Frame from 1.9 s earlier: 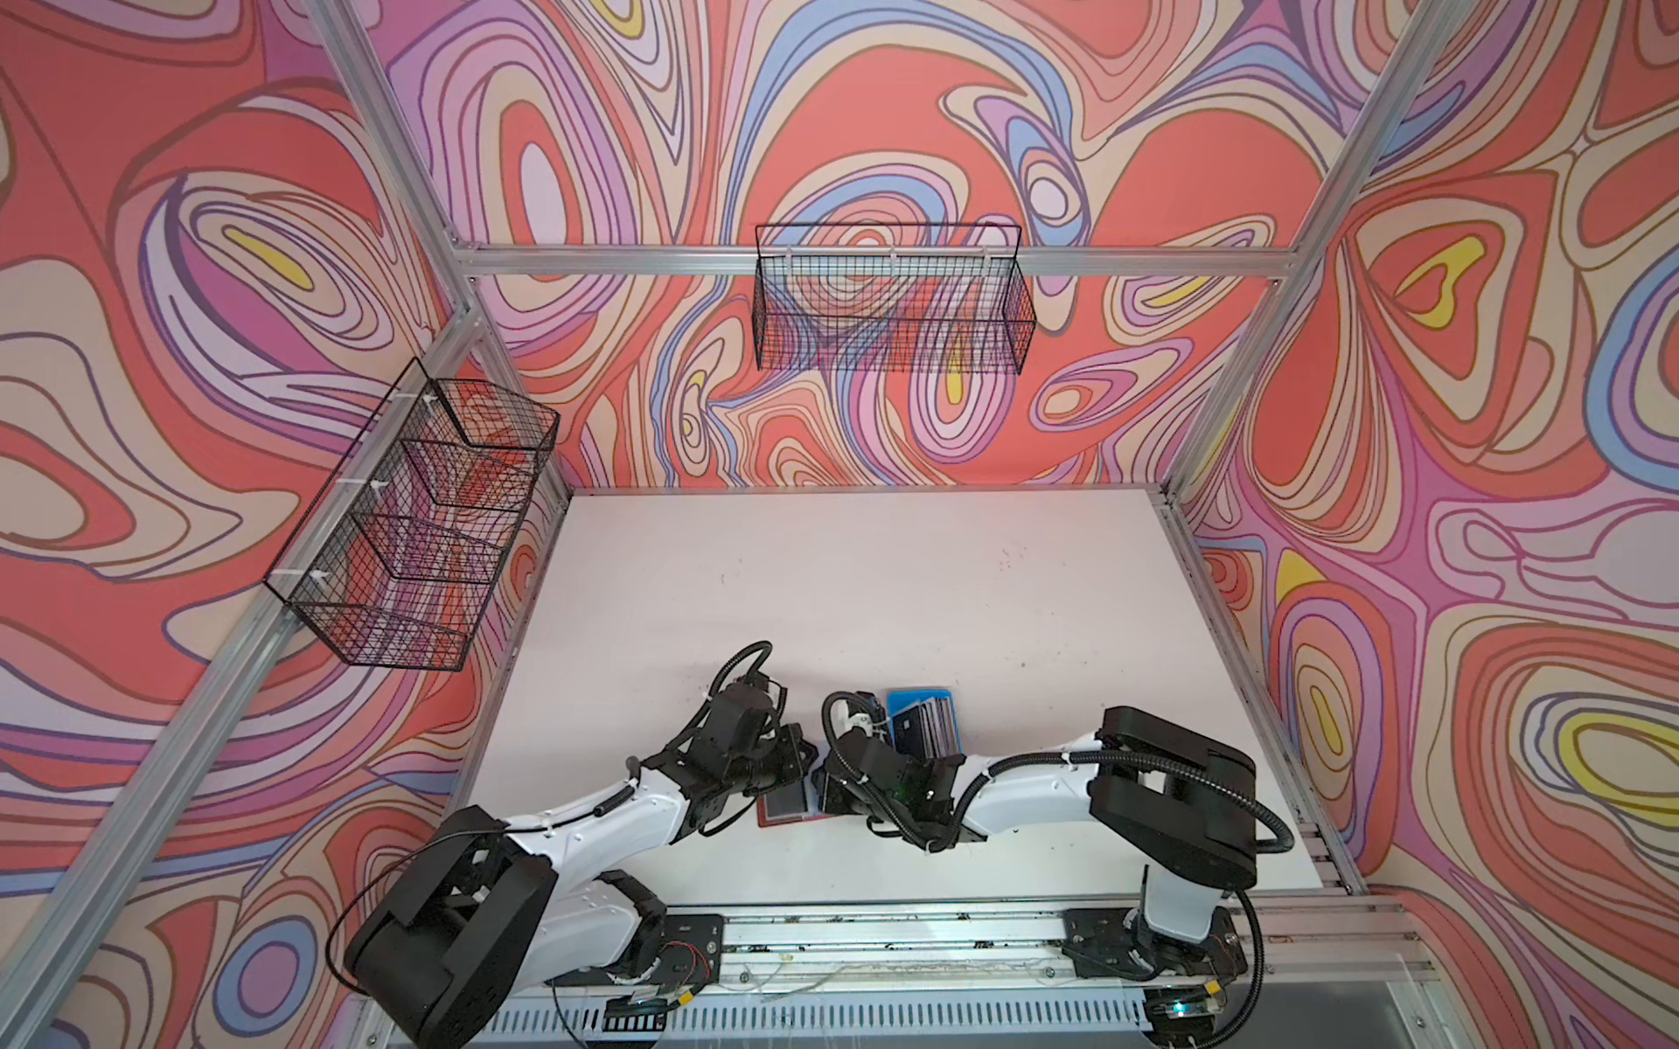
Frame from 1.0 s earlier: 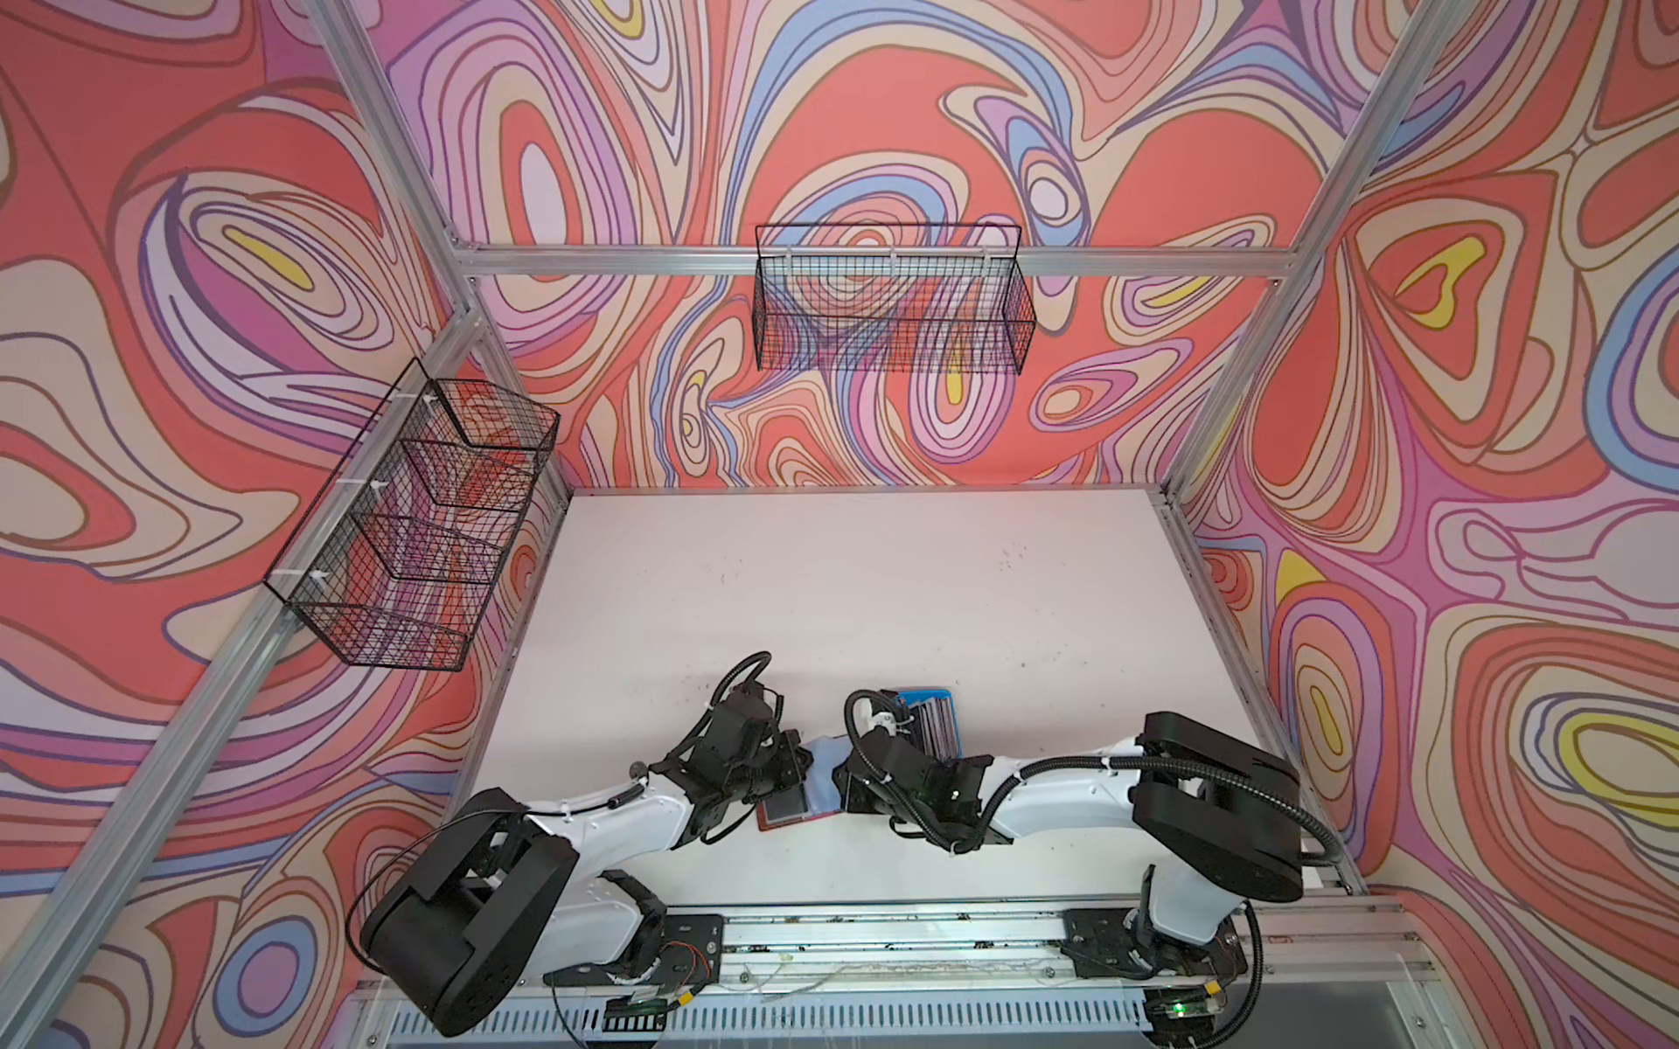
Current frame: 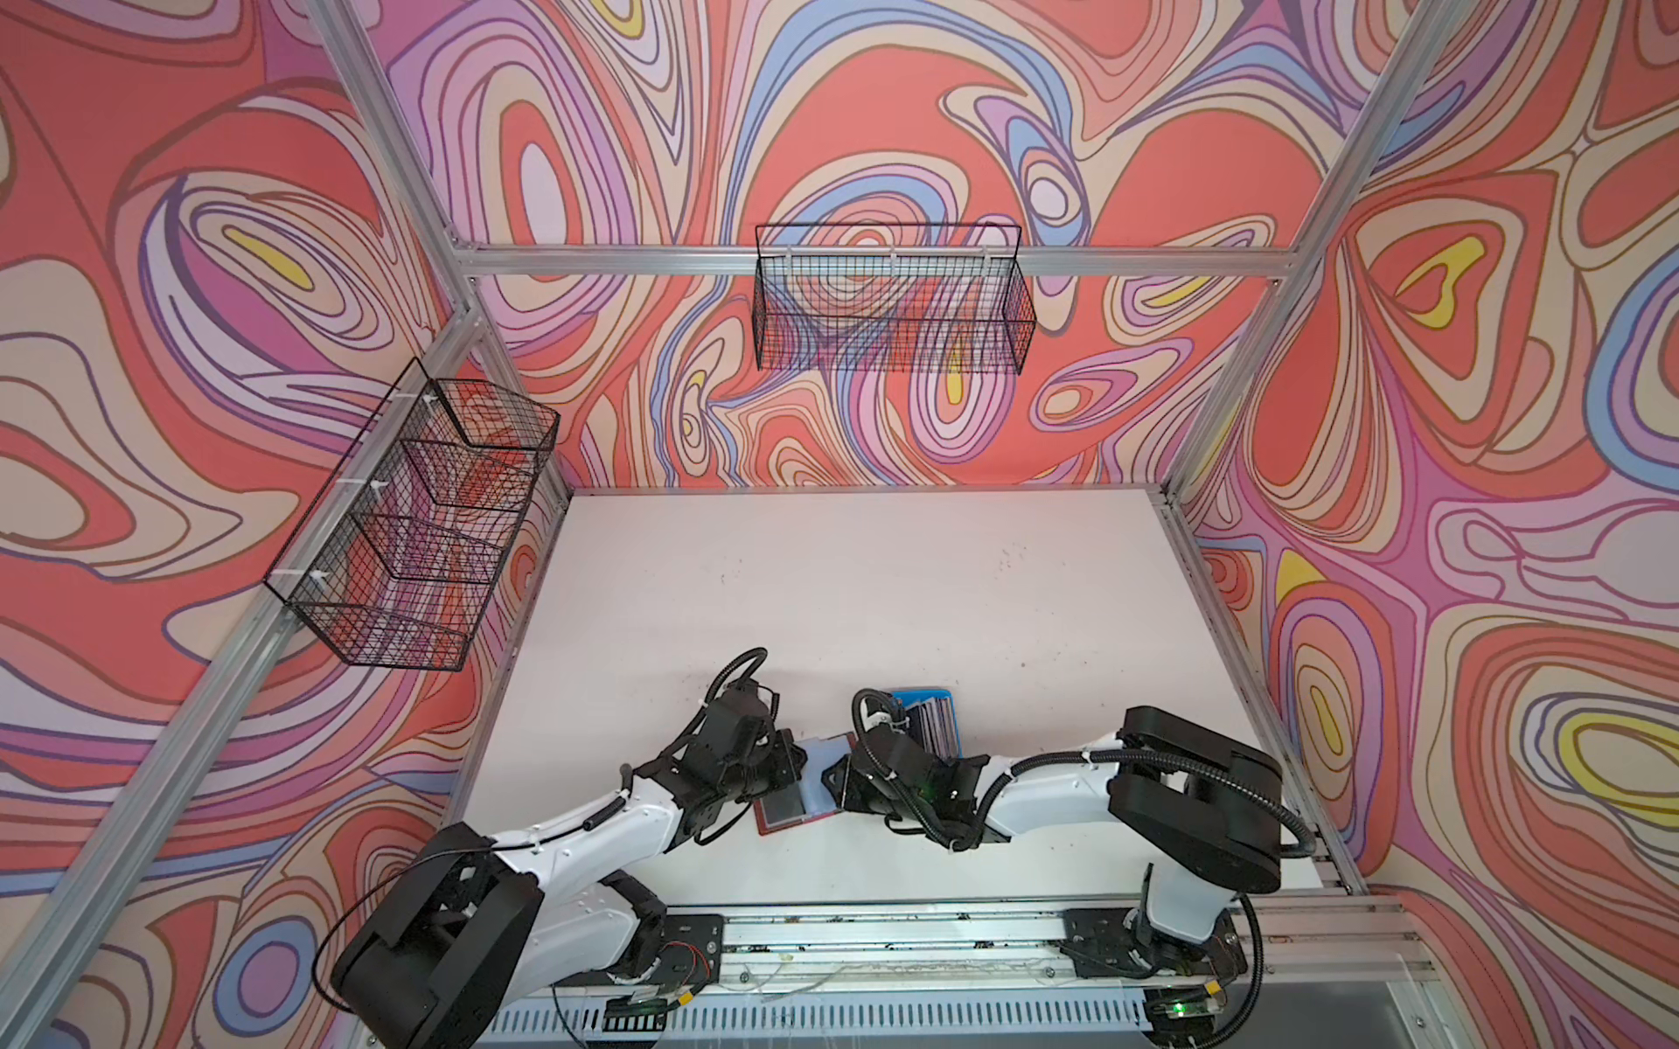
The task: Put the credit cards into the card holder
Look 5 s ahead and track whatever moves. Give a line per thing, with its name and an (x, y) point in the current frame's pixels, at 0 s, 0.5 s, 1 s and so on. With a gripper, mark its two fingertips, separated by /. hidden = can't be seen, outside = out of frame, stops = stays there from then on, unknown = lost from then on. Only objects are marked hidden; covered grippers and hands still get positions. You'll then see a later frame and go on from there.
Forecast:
robot's left gripper: (804, 757)/(806, 757) (769, 736)/(782, 732) (728, 759)/(747, 751) (737, 782)/(756, 773) (748, 781)/(767, 773) stops
robot's right gripper: (824, 777)/(833, 779) (806, 780)/(815, 782) (776, 782)/(789, 784) (830, 760)/(840, 761) (826, 752)/(837, 751) (924, 695)/(946, 697) (922, 730)/(966, 727) (917, 726)/(953, 721) (923, 722)/(953, 717) (924, 722)/(950, 717) (908, 732)/(939, 728)

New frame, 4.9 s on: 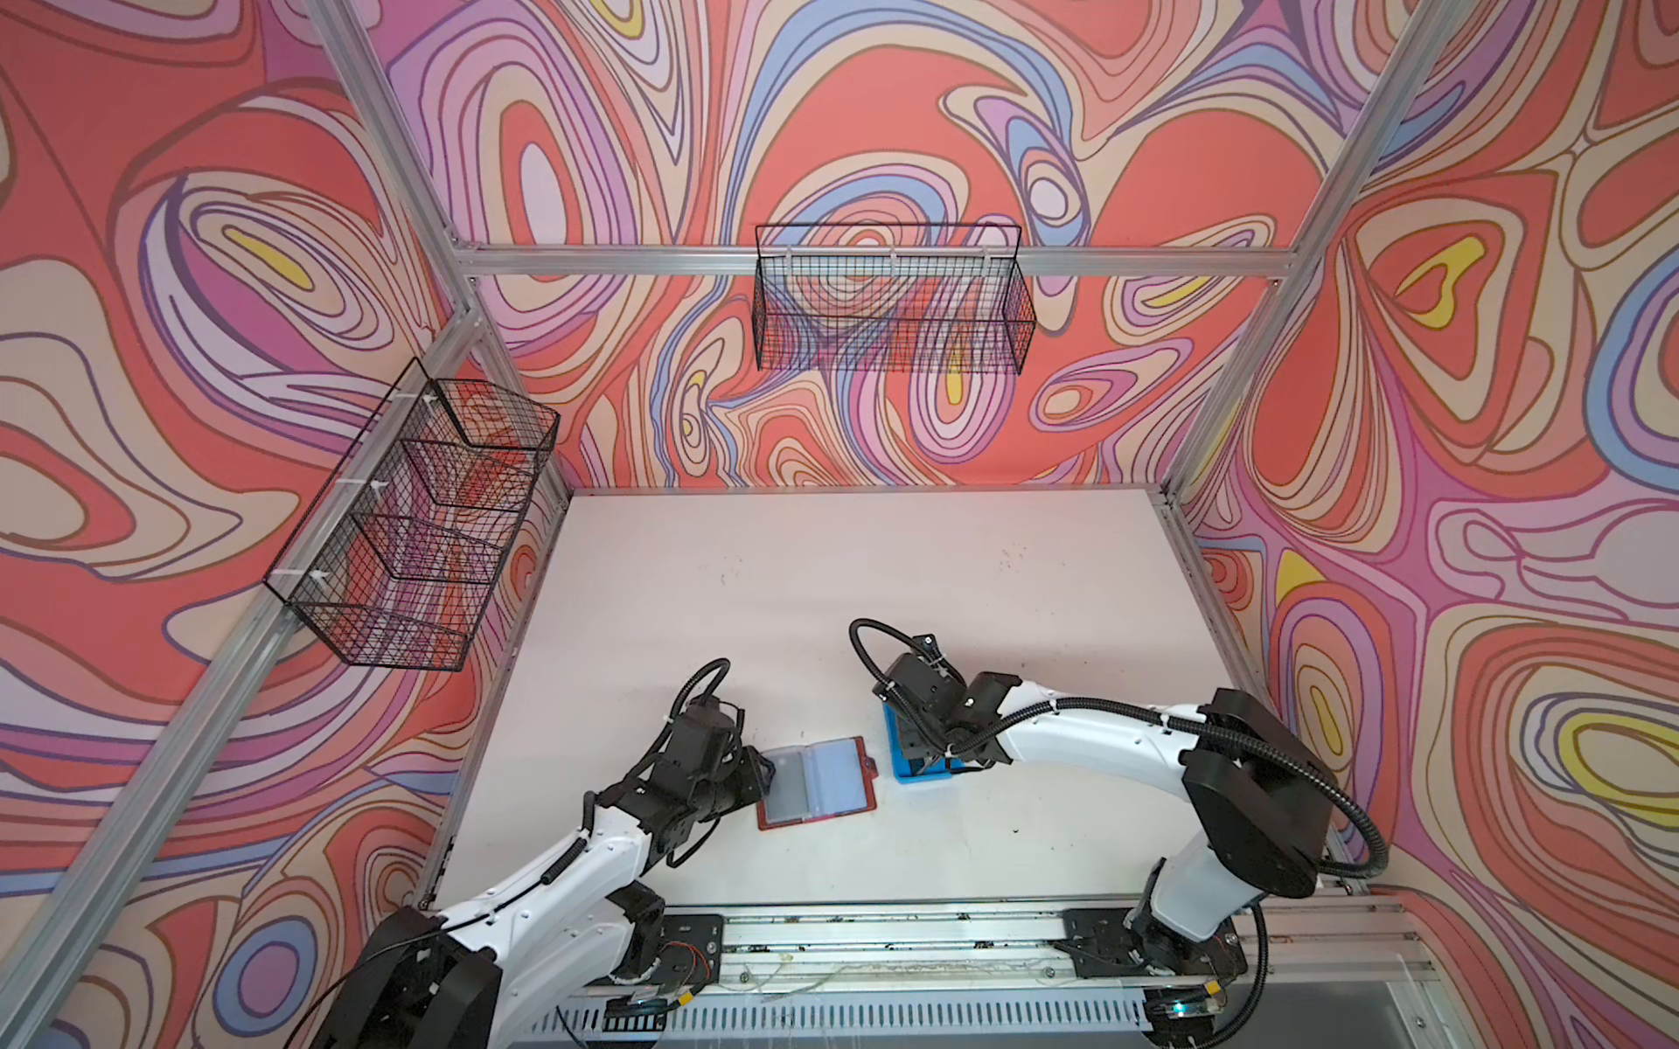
gold credit card: hidden hidden hidden hidden hidden hidden (934, 719) (941, 711) (957, 686) (899, 722) (842, 757)
robot's right gripper: (909, 727)/(940, 723) (896, 732)/(925, 731) (892, 717)/(921, 718) (909, 718)/(927, 718) (919, 715)/(935, 716) (929, 713)/(941, 714) (937, 713)/(940, 713) (942, 713)/(942, 713) (977, 670)/(977, 670) (837, 747)/(837, 747) (825, 767)/(825, 767)

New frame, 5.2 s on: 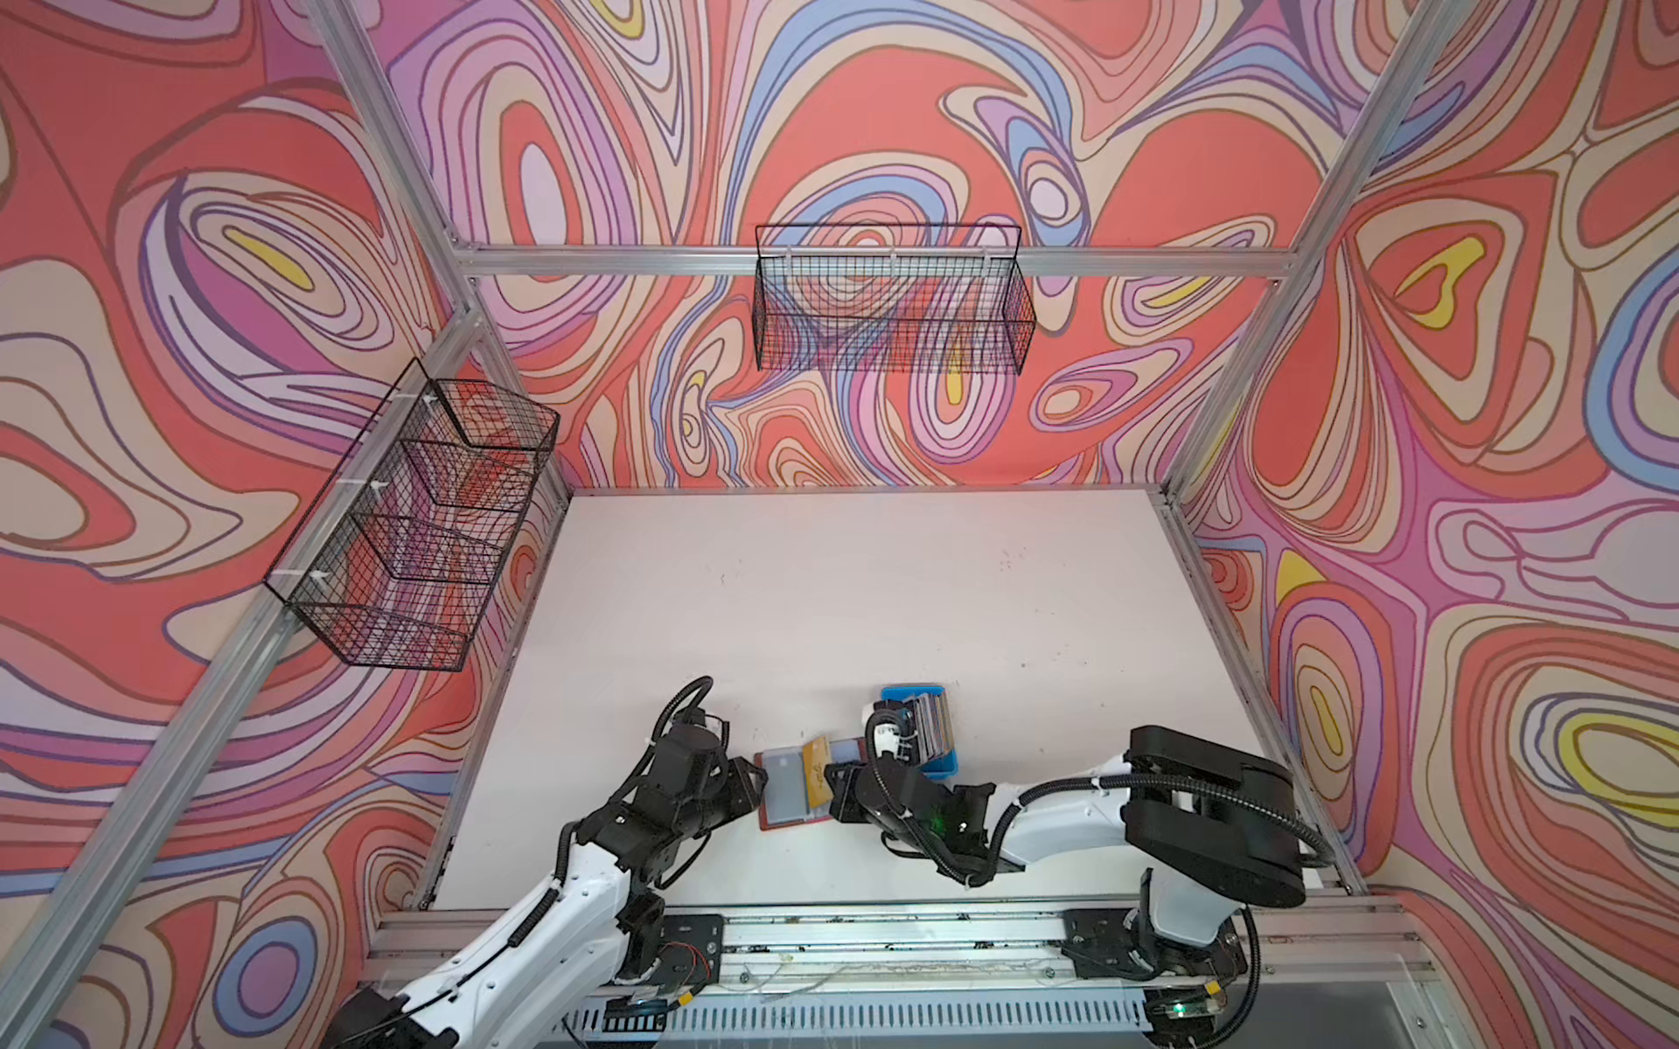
gold credit card: (819, 771) (812, 774) (806, 776) (800, 779) (786, 780) stops
robot's right gripper: (826, 770)/(826, 770) (825, 779)/(825, 779) (819, 780)/(819, 780) (813, 783)/(813, 783) (810, 777)/(829, 780) (798, 777)/(811, 779) (785, 779)/(793, 779) (798, 754)/(821, 754) (836, 762)/(854, 759) (855, 763)/(855, 763) (851, 765)/(851, 765)

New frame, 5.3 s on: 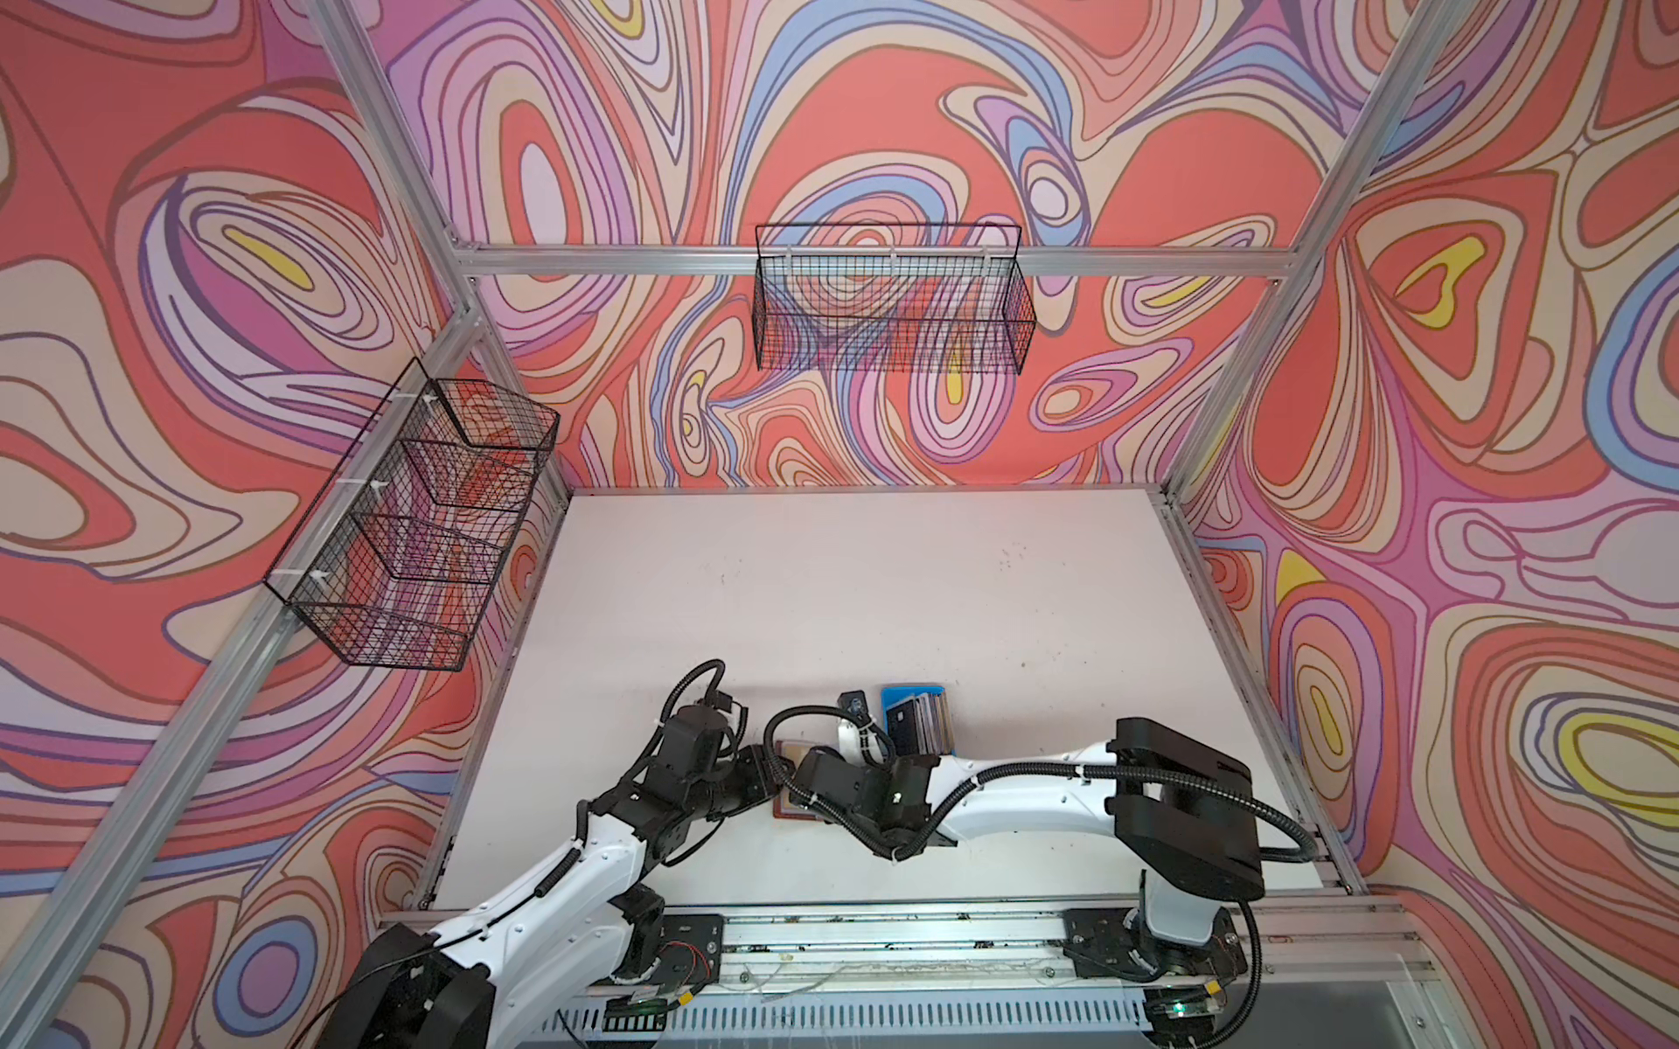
robot's left gripper: (779, 775)/(794, 768) (810, 751)/(822, 746) (807, 762)/(819, 758) (824, 777)/(838, 773) (826, 777)/(838, 774) (826, 775)/(836, 773) (796, 746)/(810, 742) (794, 784)/(803, 782) (810, 802)/(818, 801) (787, 772)/(800, 769) (789, 782)/(801, 780)

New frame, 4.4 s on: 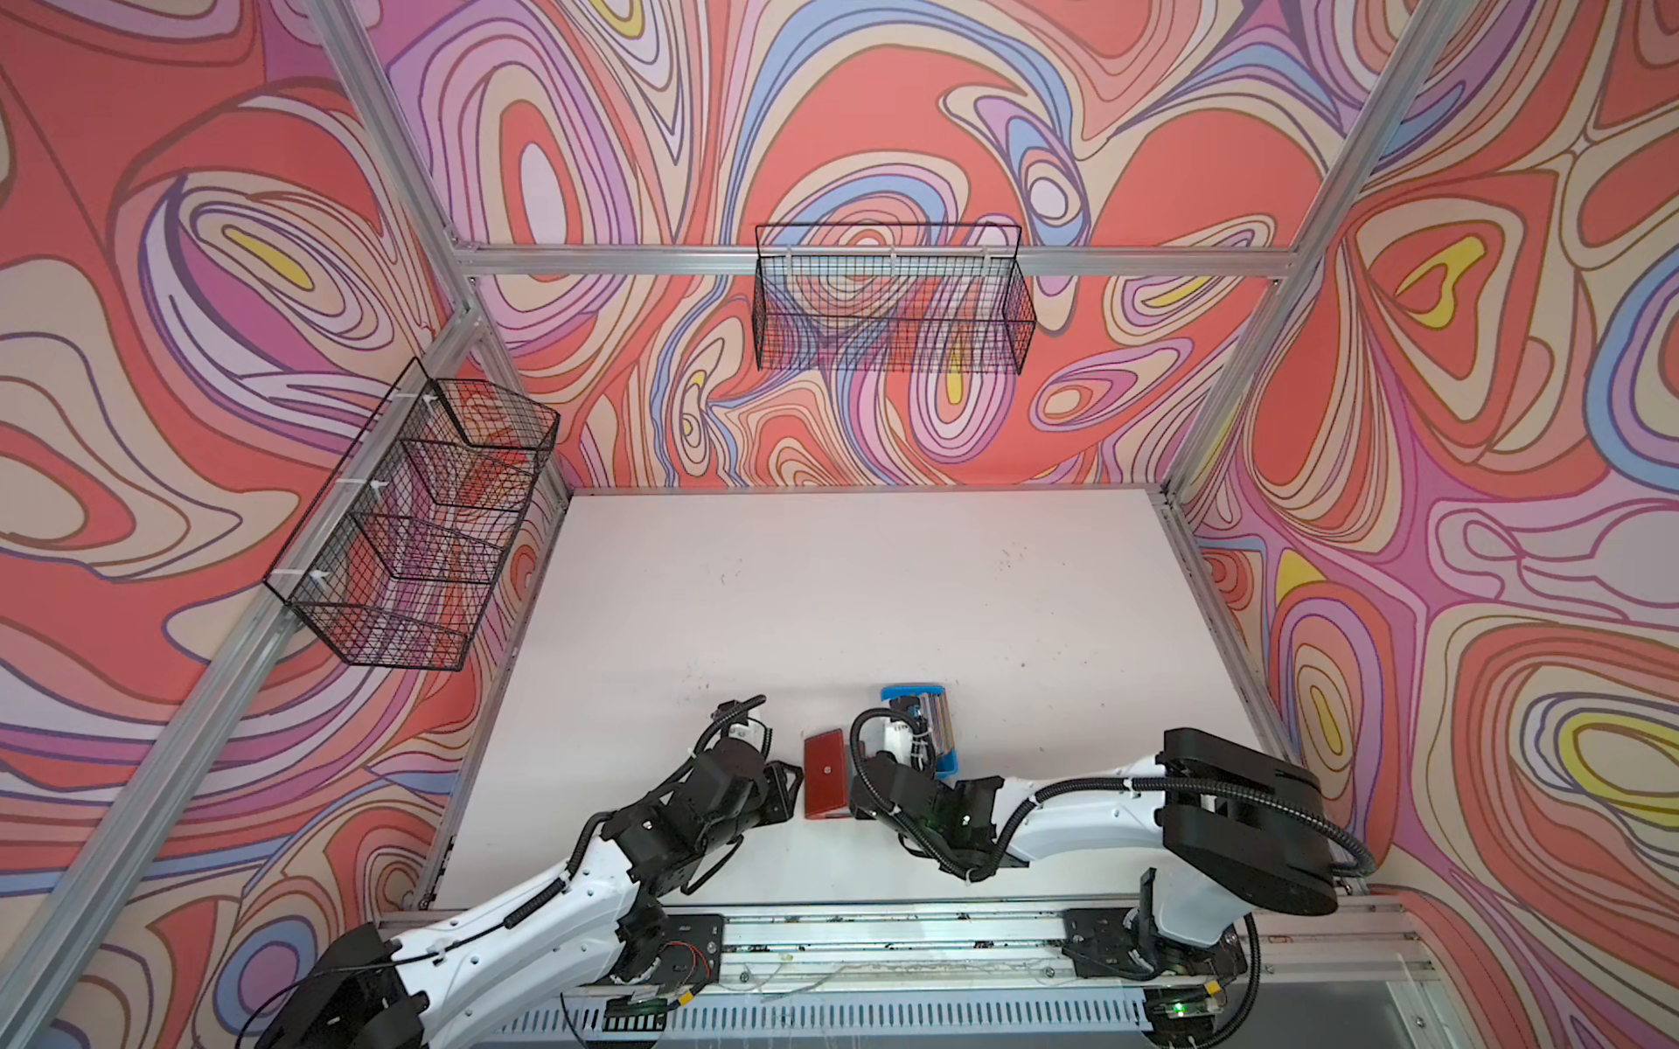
robot's left gripper: (788, 776)/(801, 773) (787, 784)/(799, 782) (799, 774)/(811, 772) (818, 768)/(826, 767) stops

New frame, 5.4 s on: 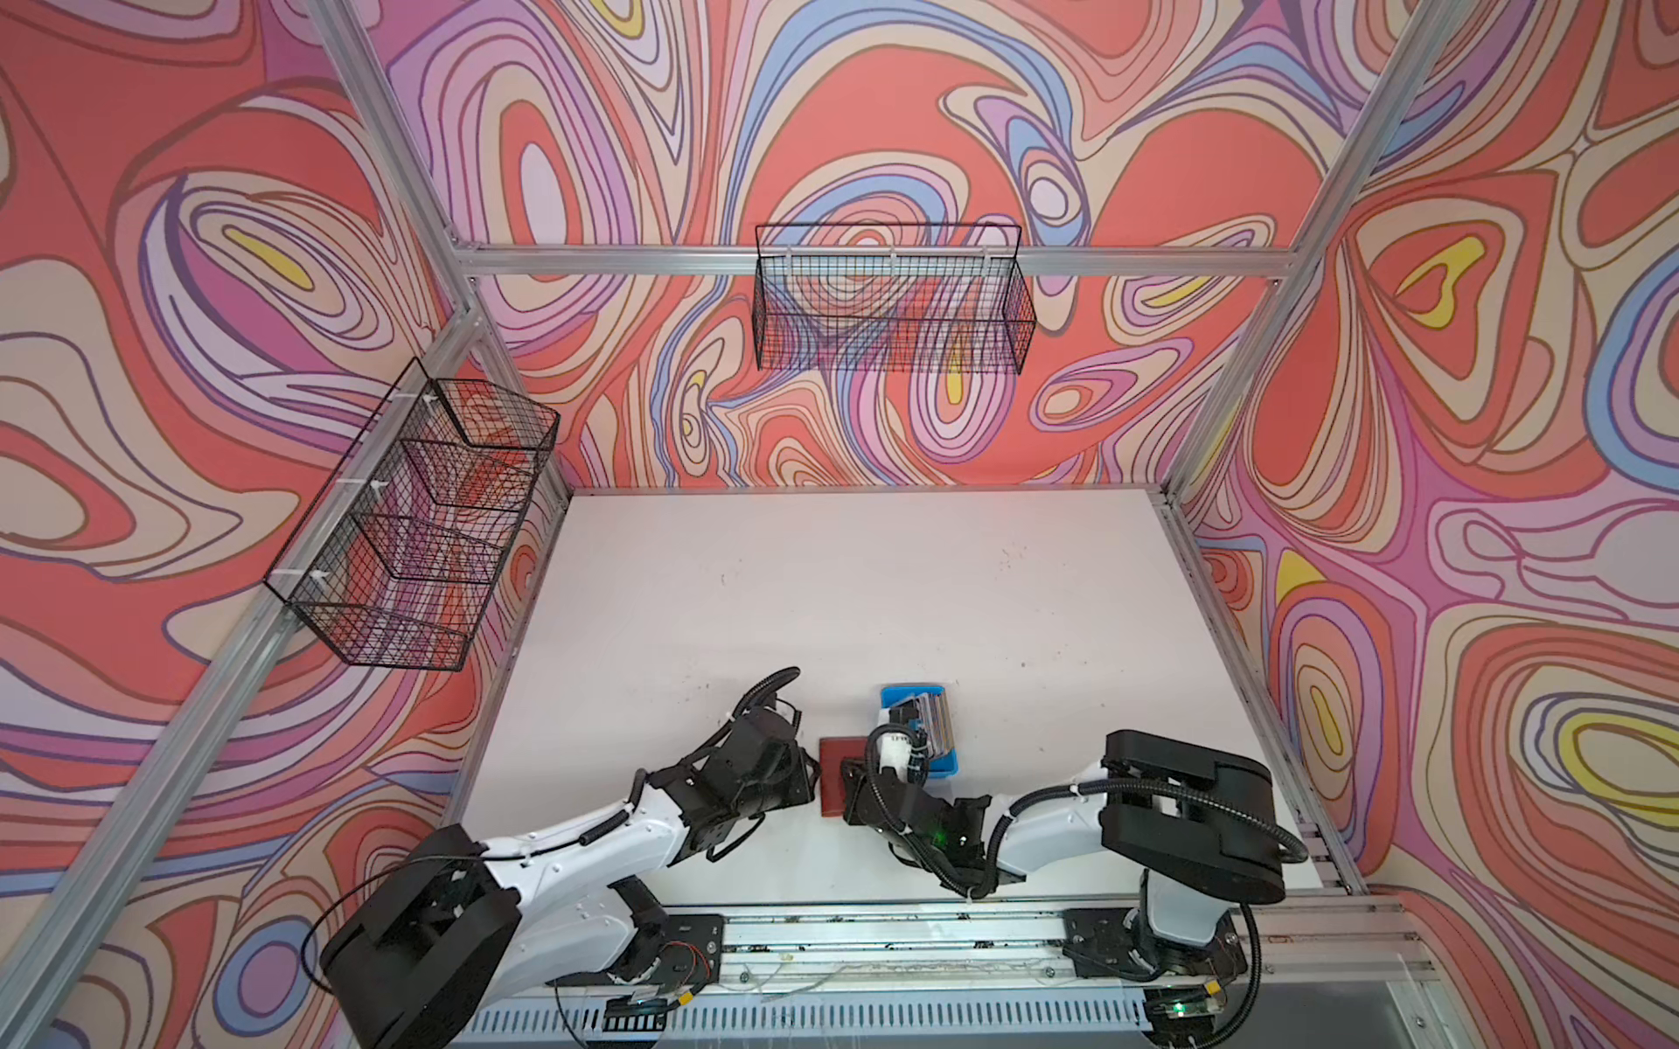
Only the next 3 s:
robot's left gripper: (806, 771)/(818, 768) (677, 658)/(744, 644) (612, 681)/(679, 669) (585, 652)/(651, 634) (610, 666)/(672, 652) (623, 637)/(685, 627) (625, 634)/(687, 625)
robot's right gripper: (844, 768)/(851, 769) (839, 633)/(909, 631) (1074, 604)/(1142, 621) (1058, 610)/(1120, 619) (1065, 613)/(1127, 623) stops

